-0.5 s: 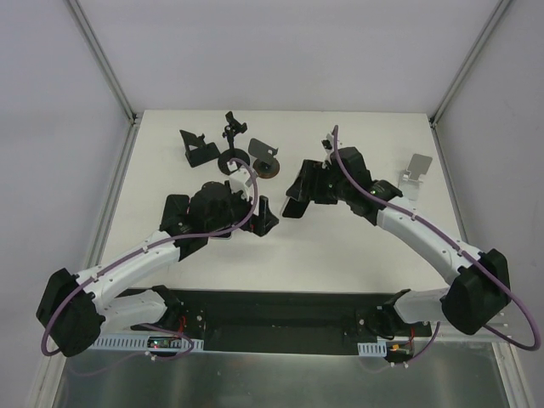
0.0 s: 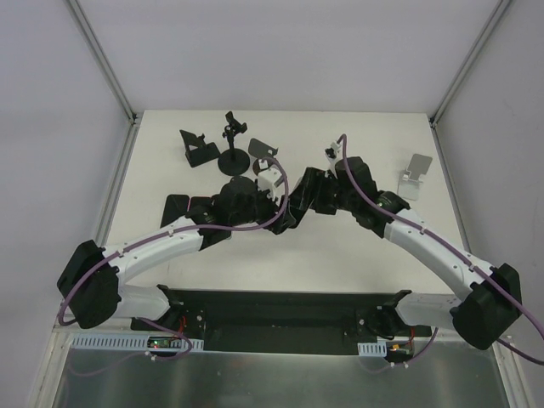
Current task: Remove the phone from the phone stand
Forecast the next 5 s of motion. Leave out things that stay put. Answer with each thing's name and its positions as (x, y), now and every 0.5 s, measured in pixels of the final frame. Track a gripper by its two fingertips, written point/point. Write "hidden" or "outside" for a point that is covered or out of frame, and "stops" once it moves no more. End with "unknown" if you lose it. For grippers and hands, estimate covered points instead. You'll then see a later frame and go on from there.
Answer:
black phone with pale edge: (297, 204) (279, 204) (260, 205) (254, 210) (255, 216) (254, 218) (251, 219) (251, 219) (248, 219) (244, 217) (244, 217)
robot's left gripper: (281, 209)/(295, 219) (293, 219)/(294, 220) (266, 219)/(268, 219) (256, 229)/(258, 228) (256, 231)/(261, 230) (247, 233)/(265, 229) (239, 226)/(264, 221) (272, 209)/(298, 211) (264, 222)/(290, 227) (259, 219)/(285, 224) (256, 190)/(283, 194)
robot's right gripper: (286, 201)/(305, 204) (287, 201)/(308, 204) (308, 193)/(332, 195) (312, 196)/(338, 198) (312, 195)/(338, 198) (312, 196)/(338, 198) (312, 196)/(338, 198) (318, 194)/(345, 198) (323, 192)/(350, 197) (322, 193)/(350, 197) (360, 172)/(388, 181)

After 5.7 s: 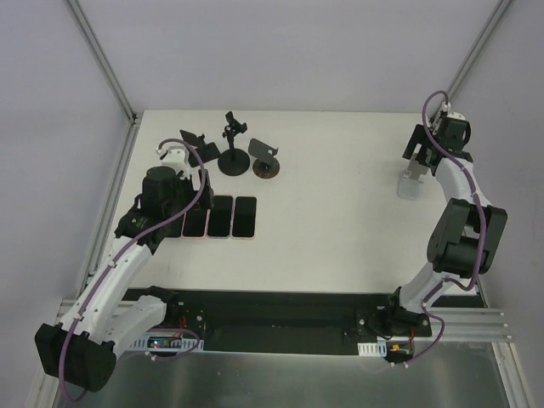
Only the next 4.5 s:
silver phone stand: (413, 177) (413, 177) (412, 176) (351, 155) (297, 155) (290, 157) stops
robot's left gripper: (181, 189)/(212, 190) (168, 195)/(200, 196) (169, 194)/(201, 196) (169, 193)/(201, 195) (168, 191)/(200, 193) (166, 190)/(199, 191) (163, 188)/(196, 189) (140, 195)/(175, 188) (88, 211)/(127, 196) (72, 213)/(113, 197)
robot's right gripper: (409, 153)/(437, 162) (406, 160)/(430, 166) (407, 160)/(427, 163) (345, 138)/(364, 136) (291, 142)/(308, 138) (281, 145)/(298, 141) (282, 149)/(307, 144) (349, 141)/(382, 143) (424, 171)/(461, 188) (429, 179)/(465, 197)

